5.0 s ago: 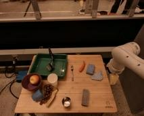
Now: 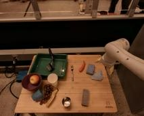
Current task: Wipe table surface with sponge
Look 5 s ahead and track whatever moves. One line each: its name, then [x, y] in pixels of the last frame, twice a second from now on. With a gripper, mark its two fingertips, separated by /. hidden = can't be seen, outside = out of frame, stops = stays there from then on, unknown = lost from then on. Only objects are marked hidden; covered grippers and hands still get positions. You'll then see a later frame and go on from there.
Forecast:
robot's right gripper: [108, 74]/[95, 64] [107, 73]/[93, 64] [107, 73]/[92, 65] [105, 73]/[90, 66] [103, 72]/[88, 67] [102, 72]/[87, 67] [101, 71]/[86, 68] [100, 71]/[86, 68] [99, 72]/[85, 69] [98, 73]/[84, 70] [97, 73]/[84, 71]

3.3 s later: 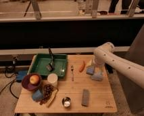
robot's right gripper: [101, 72]/[86, 68] [100, 72]/[85, 68] [99, 72]/[85, 69] [98, 73]/[83, 70] [95, 73]/[86, 72] [91, 72]/[87, 71] [94, 70]/[82, 69] [95, 68]/[82, 67] [96, 68]/[83, 67] [96, 68]/[83, 67] [95, 69]/[84, 68]

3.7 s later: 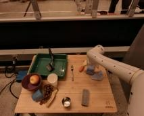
blue sponge: [90, 70] [91, 70] [91, 70] [91, 71] [92, 71] [92, 72] [92, 72] [92, 73] [92, 74] [92, 75] [92, 76]
robot's right gripper: [96, 68]/[82, 67] [96, 68]/[83, 67] [96, 69]/[84, 68] [96, 69]/[85, 68] [95, 70]/[86, 69] [93, 70]/[87, 69] [93, 71]/[89, 70] [92, 72]/[91, 72] [92, 73]/[91, 73] [92, 74]/[91, 74] [93, 75]/[92, 75]

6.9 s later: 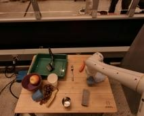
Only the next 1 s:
blue sponge: [91, 80] [87, 80] [83, 79]
robot's right gripper: [88, 78]/[88, 78] [84, 80]/[83, 80] [80, 77]/[79, 77]

